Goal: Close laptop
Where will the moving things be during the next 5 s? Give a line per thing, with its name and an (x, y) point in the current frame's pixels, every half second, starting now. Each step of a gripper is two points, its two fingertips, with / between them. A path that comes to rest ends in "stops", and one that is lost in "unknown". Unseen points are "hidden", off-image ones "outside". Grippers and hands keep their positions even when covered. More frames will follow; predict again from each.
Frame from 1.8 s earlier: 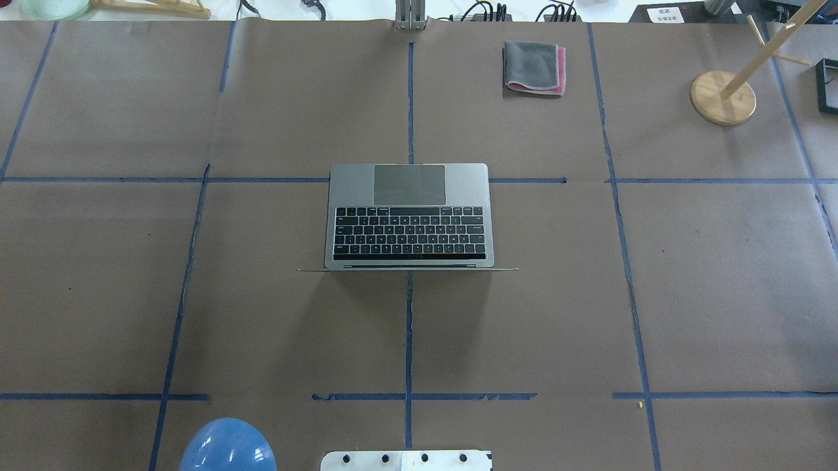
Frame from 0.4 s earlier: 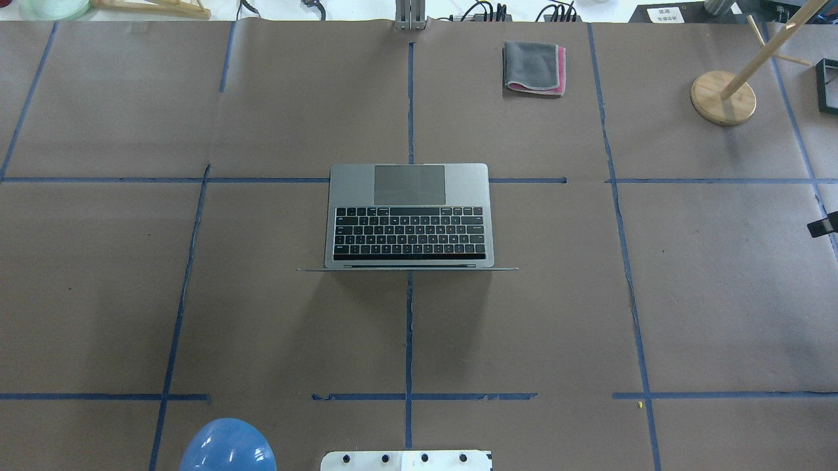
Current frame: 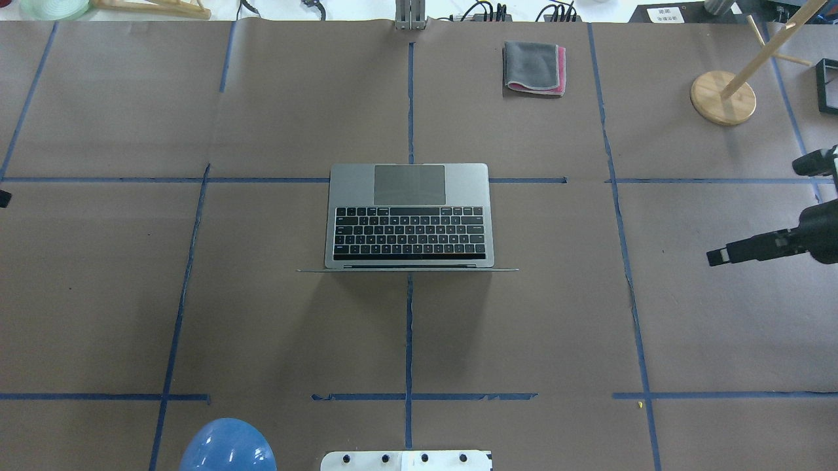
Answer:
robot's left gripper: outside/(1, 200) (70, 240)/(107, 247) (157, 267)/(194, 273) (233, 296)/(270, 303) (283, 309)/(312, 312) (324, 310)/(325, 310) (326, 302)/(326, 301) (324, 296)/(325, 296) (315, 271)/(315, 271) (313, 245)/(313, 244) (314, 229)/(315, 229)
robot's right gripper: (713, 258)/(748, 252) (601, 315)/(638, 309) (535, 352)/(571, 346) (497, 338)/(522, 335) (489, 326)/(501, 325) (486, 316)/(488, 316) (488, 305)/(488, 305) (491, 284)/(491, 284) (493, 263)/(493, 264) (491, 247)/(491, 247) (494, 231)/(494, 231)

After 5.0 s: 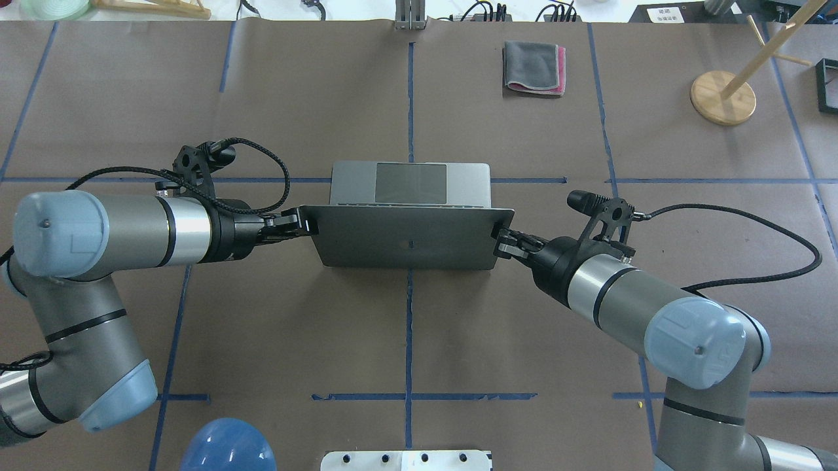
robot's left gripper: (314, 228)/(315, 228) (323, 213)/(323, 213) (336, 199)/(336, 199) (338, 199)/(339, 199) (324, 204)/(345, 198) (292, 198)/(335, 184) (223, 203)/(275, 198) (65, 198)/(126, 211) outside outside outside
robot's right gripper: (494, 230)/(494, 230) (489, 206)/(489, 206) (488, 194)/(489, 194) (489, 207)/(489, 207) (485, 212)/(501, 216) (483, 200)/(529, 212) (533, 205)/(587, 208) (652, 201)/(707, 192) outside outside outside

